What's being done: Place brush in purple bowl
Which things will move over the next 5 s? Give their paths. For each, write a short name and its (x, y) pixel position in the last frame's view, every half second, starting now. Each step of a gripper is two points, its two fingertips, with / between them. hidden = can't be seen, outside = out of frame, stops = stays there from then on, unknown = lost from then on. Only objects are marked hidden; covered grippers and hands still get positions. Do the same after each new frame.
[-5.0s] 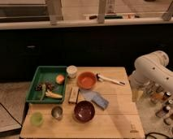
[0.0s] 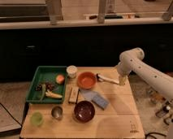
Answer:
robot's right gripper: (120, 85)/(115, 70) (120, 84)/(115, 69) (120, 84)/(115, 70) (120, 85)/(115, 70) (120, 86)/(116, 72) (121, 88)/(116, 74) (122, 89)/(117, 75) (123, 90)/(118, 76) (123, 90)/(119, 77) (123, 91)/(119, 78) (122, 88)/(120, 81)

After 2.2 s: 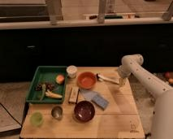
white dish brush: (109, 80) (109, 80) (109, 80) (109, 80) (109, 80) (109, 80) (109, 80) (108, 81) (108, 82) (108, 84) (107, 85)
robot's right gripper: (120, 86)/(115, 72) (121, 88)/(116, 74) (122, 89)/(117, 75) (122, 90)/(118, 76) (123, 91)/(119, 77) (123, 90)/(119, 79) (122, 86)/(121, 82) (122, 85)/(121, 83) (122, 83)/(121, 81) (122, 80)/(122, 78) (122, 80)/(121, 78)

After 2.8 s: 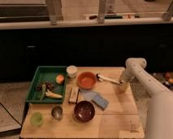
white dish brush: (109, 80) (108, 81) (108, 82) (108, 83) (108, 84) (107, 86) (107, 87) (107, 88) (106, 89) (106, 91) (106, 92)
blue cloth: (95, 98) (95, 99) (95, 99) (95, 100) (95, 100) (96, 101) (96, 101) (96, 102) (96, 102) stops
robot's right gripper: (122, 88)/(120, 81) (122, 85)/(121, 83) (122, 83)/(122, 81) (122, 81)/(122, 79) (122, 80)/(121, 78) (122, 80)/(121, 78) (122, 81)/(121, 79) (123, 83)/(121, 79) (123, 82)/(122, 81) (123, 83)/(122, 82) (122, 84)/(121, 83)

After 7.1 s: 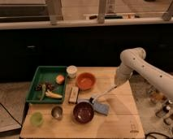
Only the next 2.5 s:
white dish brush: (102, 95) (99, 97) (101, 95) (104, 95) (106, 95) (106, 95)
robot's right gripper: (117, 86)/(116, 85) (115, 88)/(114, 87) (115, 85)/(114, 84) (115, 81)/(114, 80) (113, 80)/(112, 79) (112, 85)/(108, 81)

